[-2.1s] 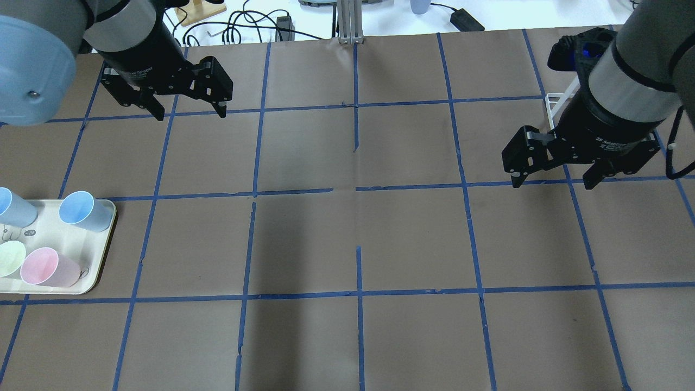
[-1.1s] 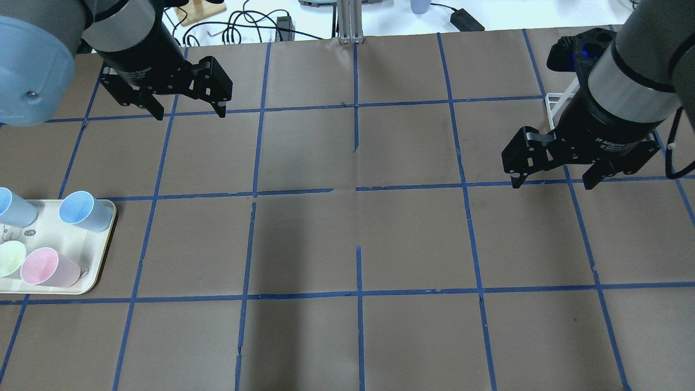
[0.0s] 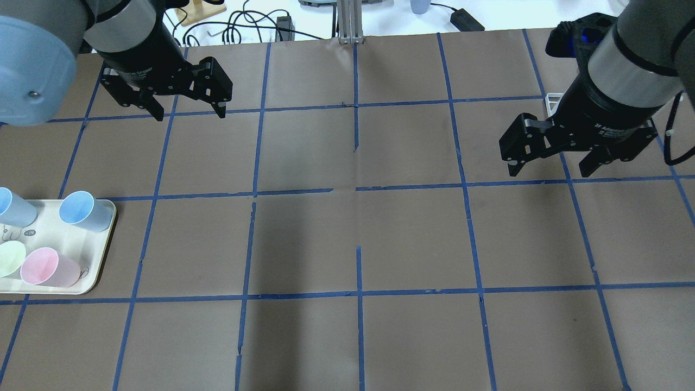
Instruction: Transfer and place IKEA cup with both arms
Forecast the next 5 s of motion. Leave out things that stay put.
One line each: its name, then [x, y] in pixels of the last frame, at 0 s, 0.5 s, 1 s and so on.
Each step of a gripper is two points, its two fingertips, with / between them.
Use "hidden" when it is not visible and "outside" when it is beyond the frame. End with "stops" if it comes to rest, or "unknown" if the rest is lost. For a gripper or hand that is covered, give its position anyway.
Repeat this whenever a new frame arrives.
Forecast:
robot's right gripper: [515, 170]/[580, 171] [522, 141]/[582, 142] [557, 109]/[612, 107] [601, 101]/[650, 94] [605, 105]/[648, 94] [599, 108]/[640, 98] [593, 115]/[632, 105] [593, 113]/[629, 105] [594, 113]/[627, 105] [591, 109]/[623, 102] [587, 108]/[617, 101]

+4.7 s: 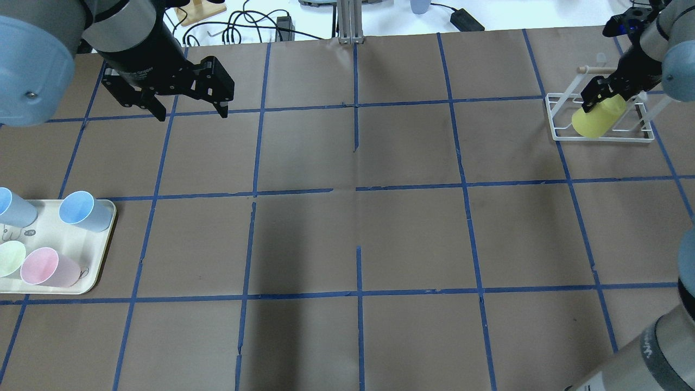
yellow cup: [598, 115] [598, 117] [598, 117] [597, 117] [597, 118] [603, 114] [603, 100] [590, 83] [576, 65] [512, 97] [439, 132]
robot's left gripper: [166, 116]/[223, 113] [166, 116]/[223, 113] [167, 116]/[223, 112] [166, 116]/[223, 113] [165, 116]/[221, 112] [175, 118]/[229, 110] [182, 119]/[230, 102] [197, 119]/[236, 90] [240, 120]/[266, 80] [288, 116]/[295, 71] [300, 113]/[301, 68]
robot's right gripper: [588, 108]/[619, 101] [589, 109]/[618, 102] [587, 111]/[621, 103] [587, 113]/[619, 107] [588, 114]/[617, 108] [595, 111]/[624, 104] [608, 93]/[638, 86] [625, 74]/[658, 67] [571, 58]/[604, 56] [496, 84]/[532, 88] [430, 118]/[461, 131]

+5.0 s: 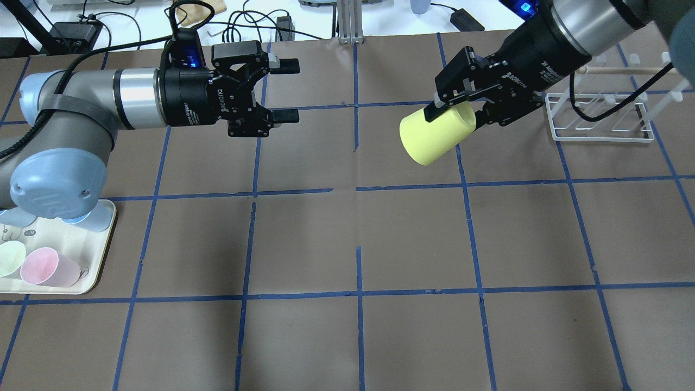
yellow cup: [438, 133] [415, 118] [393, 104] [380, 101] [379, 110] [379, 109] [378, 108] [378, 107] [373, 104] [335, 109] [270, 116]
robot's left gripper: [300, 113]/[301, 67] [310, 116]/[309, 66] [324, 117]/[324, 68] [329, 104]/[330, 57] [351, 108]/[354, 64] [361, 103]/[364, 73] [366, 95]/[367, 85] [366, 92]/[366, 91] [362, 86]/[362, 85] [333, 91]/[333, 89] [274, 101]/[275, 100]
robot's right gripper: [429, 117]/[460, 131] [393, 84]/[410, 115] [388, 75]/[393, 114] [387, 84]/[391, 122] [385, 91]/[390, 130] [384, 89]/[388, 129] [384, 87]/[388, 128] [384, 85]/[389, 128] [393, 71]/[397, 130] [419, 66]/[432, 123] [448, 111]/[480, 154]

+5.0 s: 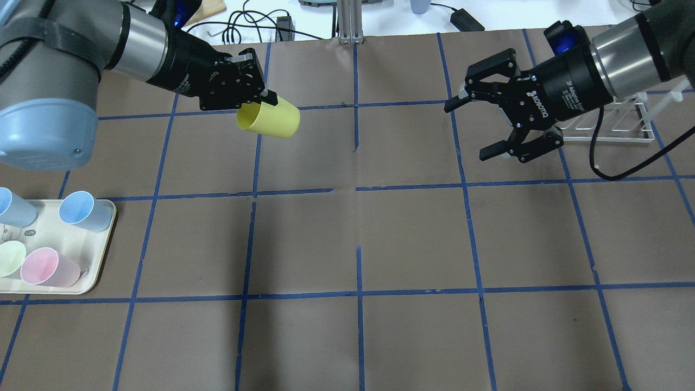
yellow cup: [269, 116] [165, 129] [72, 147] [28, 167] [27, 190] [39, 210] [42, 218] stops
robot's left gripper: [273, 101]/[274, 101] [182, 121]/[183, 122] [85, 143]/[86, 143] [26, 167]/[27, 168] [32, 190]/[33, 190] [50, 210]/[51, 210] [30, 206]/[49, 213] [13, 155]/[51, 168] [83, 127]/[133, 134] [157, 144]/[213, 143] [165, 149]/[221, 147]
robot's right gripper: [448, 111]/[480, 154] [478, 149]/[528, 176] [498, 167]/[559, 182] [510, 180]/[575, 192] [515, 190]/[581, 199] [509, 181]/[575, 189] [502, 163]/[566, 172] stops

